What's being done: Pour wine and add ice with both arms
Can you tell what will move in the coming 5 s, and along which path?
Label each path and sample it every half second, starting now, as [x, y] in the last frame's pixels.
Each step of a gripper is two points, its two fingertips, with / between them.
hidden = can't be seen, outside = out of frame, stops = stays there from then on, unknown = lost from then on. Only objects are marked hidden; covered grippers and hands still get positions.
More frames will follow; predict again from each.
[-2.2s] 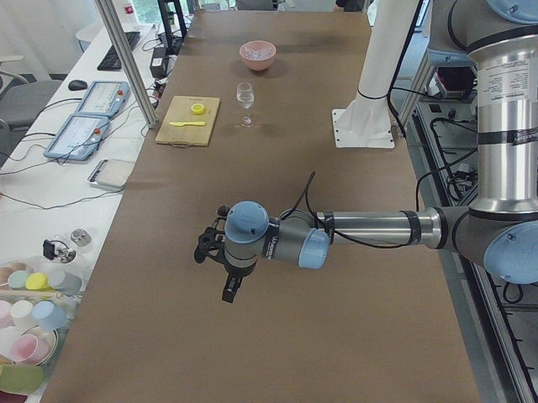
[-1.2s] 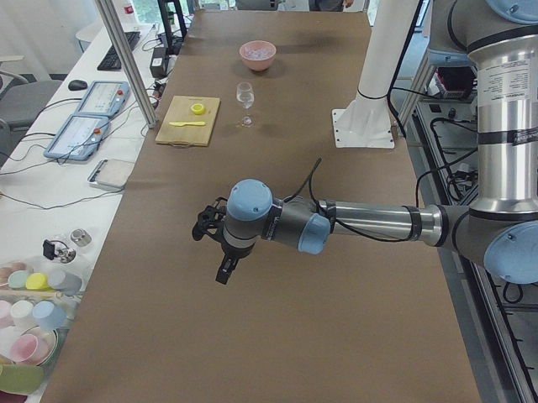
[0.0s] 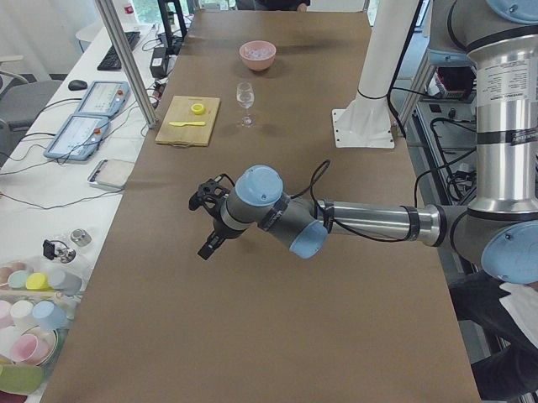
robot's left gripper: [205, 253]/[224, 230] [207, 235]/[225, 212] [217, 204]/[228, 179] [223, 194]/[230, 172] [226, 197]/[231, 178] [229, 208]/[230, 188] [228, 212]/[227, 191] [226, 218]/[224, 197] [224, 222]/[223, 202] [223, 228]/[222, 208] [222, 230]/[220, 211]

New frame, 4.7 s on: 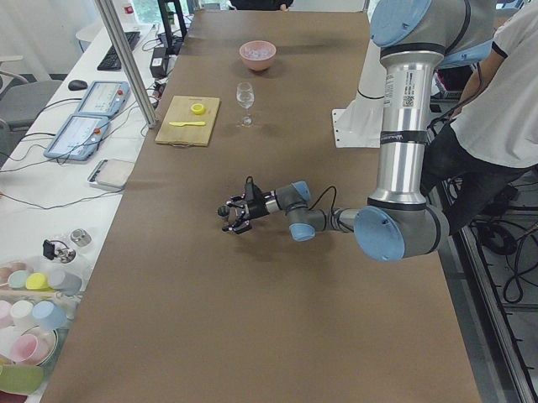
steel jigger: [225, 218] [225, 219] [225, 219] [225, 219] [226, 191] [227, 163] [237, 139] [256, 119] [267, 102] [269, 91] [259, 91]
robot's left gripper: [222, 229]/[221, 209] [221, 231]/[220, 211] [219, 227]/[218, 215] [219, 226]/[218, 221] [218, 205]/[219, 200] [219, 163]/[221, 159] [227, 138]/[229, 135] [252, 116]/[255, 114] [268, 102]/[272, 100] [263, 92]/[267, 90] [255, 93]/[259, 91]

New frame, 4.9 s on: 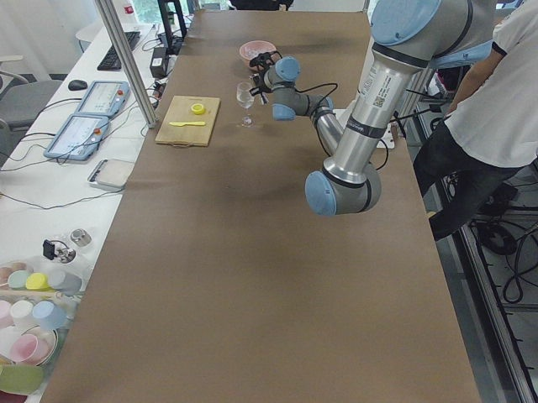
robot's left gripper: [255, 93]/[259, 91] [252, 96]/[257, 94] [250, 98]/[254, 96] [250, 99]/[254, 97] [250, 100]/[254, 98] [250, 100]/[254, 98] [249, 99]/[253, 98] stops

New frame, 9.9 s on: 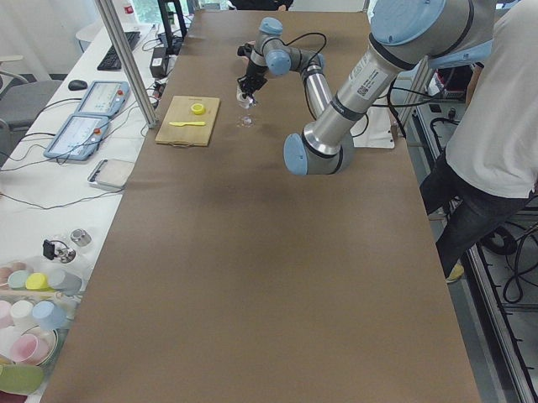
steel jigger: [248, 96] [243, 94] [238, 95] [226, 122] [215, 148] [204, 174] [203, 174] [203, 174] [204, 191] [208, 202] [214, 203]
robot's left gripper: [244, 99]/[248, 98] [238, 96]/[243, 95] [232, 102]/[237, 100] [225, 129]/[229, 126] [218, 162]/[222, 158] [198, 182]/[201, 176] [196, 178]/[197, 172] [196, 183]/[195, 178] [197, 207]/[196, 202] [208, 213]/[206, 208] [210, 213]/[208, 208]

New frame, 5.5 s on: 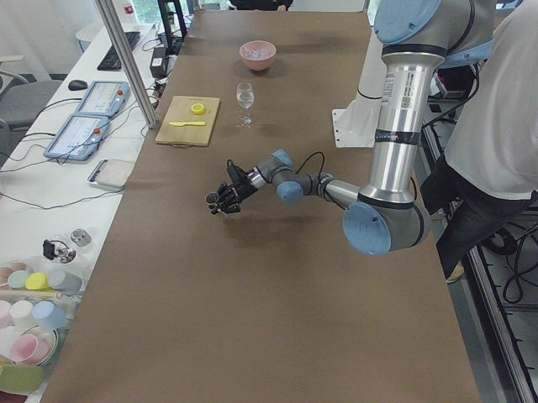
robot's left gripper: [213, 214]/[211, 209] [214, 211]/[213, 207] [215, 211]/[213, 205] [218, 215]/[212, 199] [219, 213]/[213, 196] [221, 204]/[217, 187] [223, 192]/[223, 176] [220, 202]/[228, 191] [213, 218]/[230, 207] [215, 237]/[232, 218] [224, 265]/[233, 238]

